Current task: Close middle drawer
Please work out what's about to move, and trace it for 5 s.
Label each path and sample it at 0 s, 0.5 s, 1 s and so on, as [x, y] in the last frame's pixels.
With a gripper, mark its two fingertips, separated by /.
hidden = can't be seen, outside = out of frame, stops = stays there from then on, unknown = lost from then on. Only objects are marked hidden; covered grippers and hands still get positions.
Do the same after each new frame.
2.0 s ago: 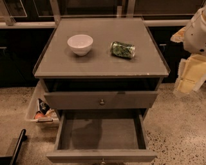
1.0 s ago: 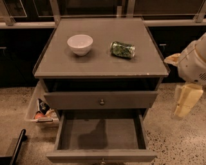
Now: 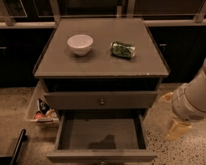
robot gripper with yellow fingers: [159, 100]/[166, 139] [157, 111]/[163, 138] [156, 123]/[159, 136] [152, 132]/[154, 137] [146, 137]/[147, 140] [142, 141]/[143, 143] [140, 144]/[141, 147] [137, 149]/[138, 153] [135, 154]/[135, 157] [134, 155]/[134, 158] [133, 157]/[133, 160]

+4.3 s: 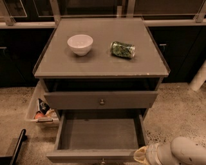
gray wooden drawer with metal knob: [102, 135] [102, 135] [102, 134] [102, 134] [102, 134] [102, 133] [102, 125] [102, 117] [102, 115] [102, 112] [102, 110]
robot gripper with yellow fingers: [134, 155]/[134, 158] [133, 156]/[134, 159] [132, 158]/[133, 161] [132, 159]/[133, 162] [132, 159]/[133, 162] [131, 157]/[133, 164] [130, 147]/[131, 163] [127, 141]/[127, 155] [125, 136]/[126, 139] [125, 130]/[126, 132] [126, 127]/[126, 130]

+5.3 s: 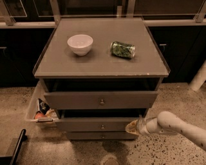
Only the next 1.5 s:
robot gripper with yellow fingers: [126, 128]/[126, 131] [127, 123]/[129, 137] [129, 118]/[132, 144] [131, 114]/[134, 149]

